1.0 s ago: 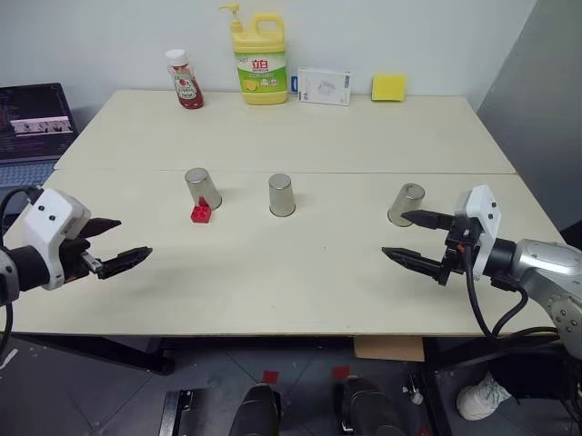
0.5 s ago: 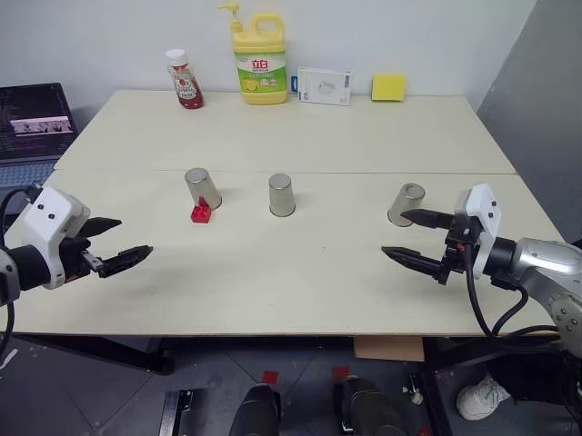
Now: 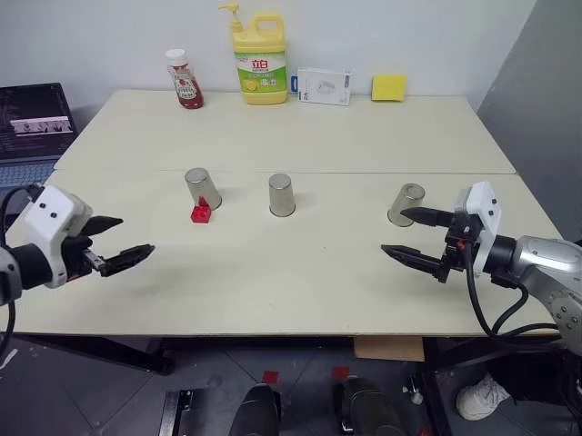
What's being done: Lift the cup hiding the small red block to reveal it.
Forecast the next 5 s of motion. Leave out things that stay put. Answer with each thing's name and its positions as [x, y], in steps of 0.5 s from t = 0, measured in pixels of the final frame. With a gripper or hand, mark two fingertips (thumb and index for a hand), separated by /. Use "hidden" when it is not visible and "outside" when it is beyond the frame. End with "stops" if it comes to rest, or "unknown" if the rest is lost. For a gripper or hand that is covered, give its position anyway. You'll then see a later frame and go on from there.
metal cup: [203, 189] [203, 189] [203, 189] [215, 182] [234, 170] [261, 182] [272, 197] [272, 197] [272, 197] [259, 196] [243, 194]
metal cup: [282, 195] [282, 195] [282, 195] [269, 198] [248, 203] [206, 201] [185, 193] stops
left gripper: [124, 221]/[156, 246] [127, 223]/[158, 248] [127, 223]/[158, 250] [127, 223]/[158, 249] [127, 223]/[157, 249] [152, 212]/[180, 237] [193, 193]/[218, 220] [249, 185]/[271, 205] [270, 185]/[286, 200] [258, 185]/[273, 198] [242, 185]/[257, 195]
right gripper: [400, 212]/[380, 246] [407, 211]/[388, 245] [408, 211]/[389, 245] [408, 211]/[389, 245] [408, 211]/[388, 245] [403, 210]/[385, 245] [397, 210]/[378, 245] [382, 212]/[365, 251] [381, 213]/[364, 252] stops
hand on the left: outside outside [311, 134]/[293, 133] [248, 163]/[223, 149] [244, 171]/[227, 152] outside outside outside outside outside outside

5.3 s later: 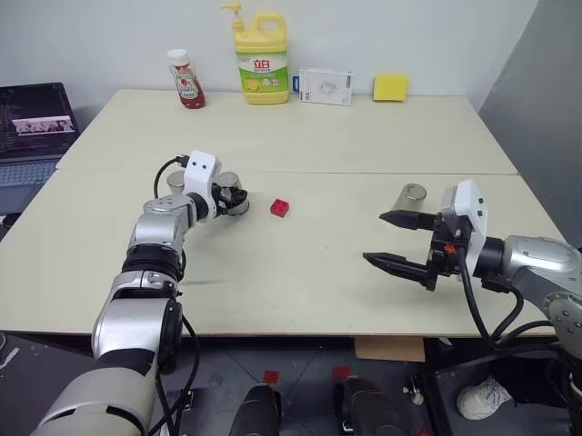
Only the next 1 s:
left gripper: [233, 185]/[247, 193] [216, 146]/[245, 159] [198, 178]/[222, 204]

